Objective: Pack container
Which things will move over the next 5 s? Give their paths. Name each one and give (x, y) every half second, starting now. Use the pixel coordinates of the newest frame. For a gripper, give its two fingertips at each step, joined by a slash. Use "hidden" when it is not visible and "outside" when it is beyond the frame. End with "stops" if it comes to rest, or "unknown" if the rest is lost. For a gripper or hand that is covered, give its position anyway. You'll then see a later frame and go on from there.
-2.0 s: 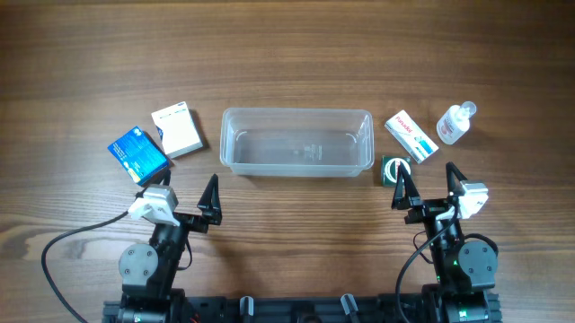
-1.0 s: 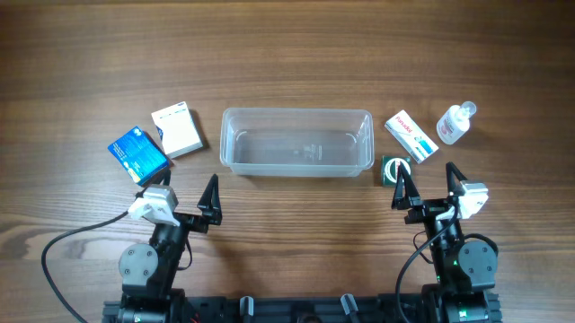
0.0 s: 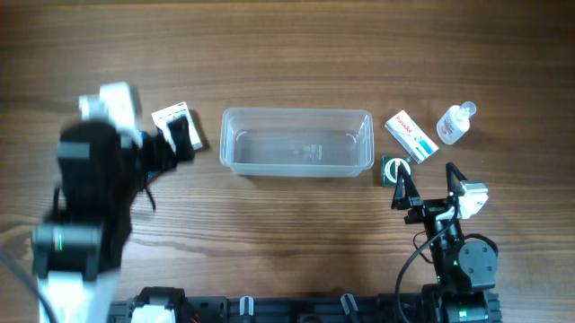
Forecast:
robot's left gripper: (130, 124)/(184, 116) (150, 109)/(199, 102) (152, 129)/(194, 113) (155, 118)/(197, 108) (159, 126)/(200, 117) (163, 137)/(201, 126) (163, 136)/(195, 127) (158, 130)/(191, 121) (147, 108)/(190, 95) (144, 128)/(183, 116) (152, 129)/(191, 121)

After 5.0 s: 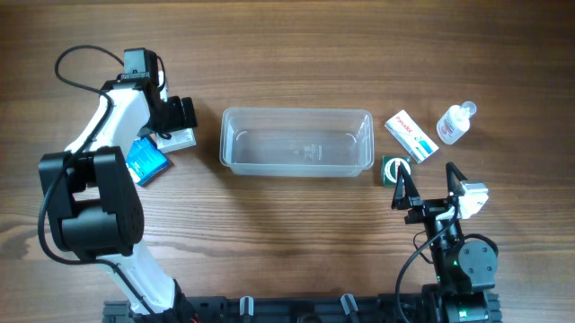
white medicine box: (173, 127) (175, 126) (177, 122) (181, 104) (228, 111) (249, 122) (250, 132) (252, 137) stops
robot's left gripper: (152, 129)/(191, 121) (156, 128)/(191, 120) (164, 128)/(189, 122) (161, 108)/(189, 101) (217, 108)/(247, 105) (236, 125)/(266, 125) (234, 132)/(264, 132) (230, 132)/(265, 132) (255, 132)/(255, 132) (258, 142)/(258, 142) (258, 135)/(258, 135)

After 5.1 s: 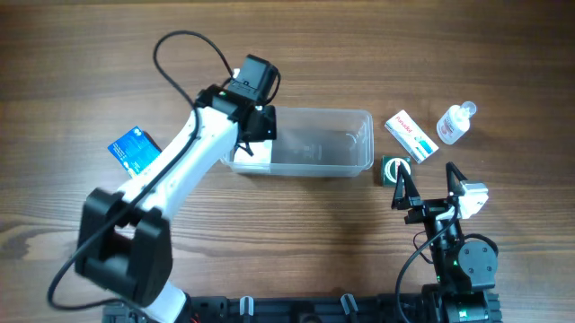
robot's left gripper: (258, 129)/(258, 129) (276, 138)/(276, 138) (278, 141)/(278, 141) (273, 145)/(273, 145) (273, 146)/(274, 146) (188, 114)/(197, 110) (100, 177)/(131, 141) (109, 171)/(142, 140) (119, 168)/(150, 140) (123, 166)/(153, 138) (129, 166)/(152, 145)

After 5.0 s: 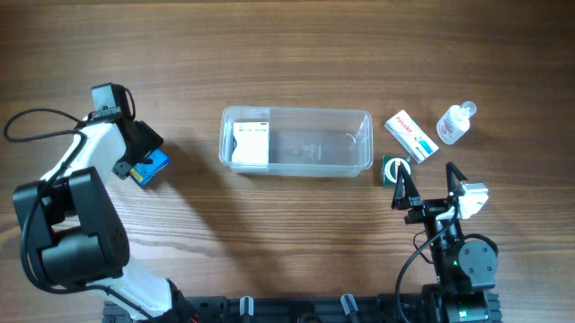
blue medicine box: (139, 156) (135, 139) (197, 108) (269, 113) (292, 129) (290, 134) (289, 140) (287, 145) stops
robot's left gripper: (129, 166)/(152, 145) (125, 148)/(147, 126) (177, 101)/(206, 84) (265, 111)/(298, 107) (276, 125)/(308, 123) (271, 135)/(303, 133) (271, 140)/(303, 139) (270, 143)/(304, 142) (271, 143)/(303, 142) (225, 116)/(267, 107) (83, 149)/(119, 112)

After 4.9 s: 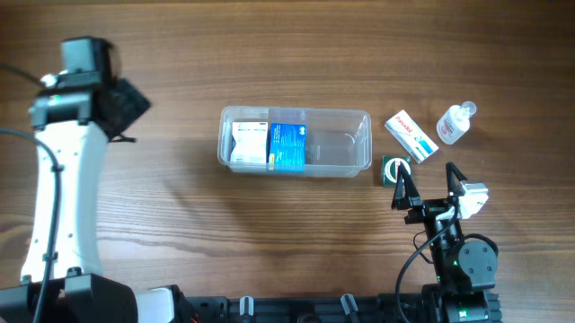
robot's left gripper: (94, 140)/(132, 106) (82, 151)/(117, 113) stops
robot's right gripper: (403, 166)/(447, 164) (403, 166)/(447, 164) (408, 162)/(450, 160) (411, 107)/(460, 112) (454, 107)/(508, 112) (439, 110)/(486, 109) (443, 119)/(483, 118) (448, 121)/(469, 119) (450, 119)/(467, 118) (450, 118)/(467, 117) (452, 115)/(467, 113)

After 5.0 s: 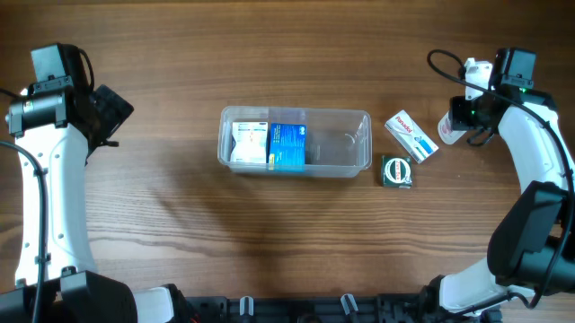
small white bottle: (456, 123) (456, 123) (465, 103) (464, 91) (422, 108) (380, 124) (350, 136) (351, 137) (352, 138) stops
robot's right gripper: (452, 115)/(467, 113) (452, 117)/(465, 116) (458, 116)/(470, 115) (457, 82)/(471, 81) (374, 104)/(387, 104) (344, 119)/(356, 118) (343, 126)/(355, 125) (344, 123)/(356, 123) (345, 126)/(356, 126) (344, 128)/(359, 127) (338, 127)/(365, 126)

